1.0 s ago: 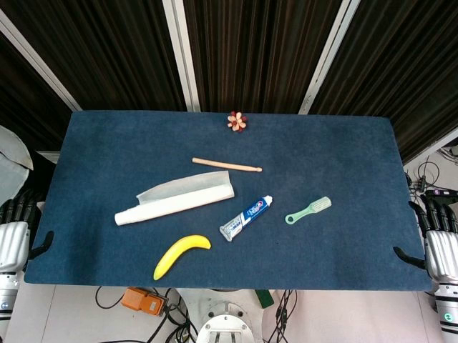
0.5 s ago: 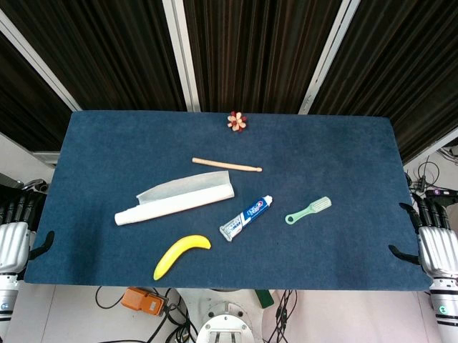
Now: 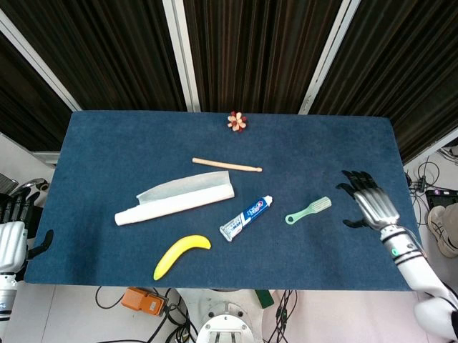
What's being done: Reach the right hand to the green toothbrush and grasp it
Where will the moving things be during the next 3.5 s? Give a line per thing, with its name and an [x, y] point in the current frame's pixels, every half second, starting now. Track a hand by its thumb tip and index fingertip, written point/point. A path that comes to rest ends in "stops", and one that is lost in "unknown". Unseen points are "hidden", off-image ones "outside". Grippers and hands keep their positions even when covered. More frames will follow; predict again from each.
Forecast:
green brush: [308, 210] [308, 210] [308, 210] [308, 209] [308, 207] [308, 203] [292, 183] [270, 162]
right robot hand: [343, 222]/[336, 187] [318, 214]/[306, 184] [309, 219]/[301, 196] [303, 215]/[300, 202] [305, 212]/[303, 203] [303, 208]/[302, 199] [286, 190]/[284, 180] [265, 170]/[262, 159]

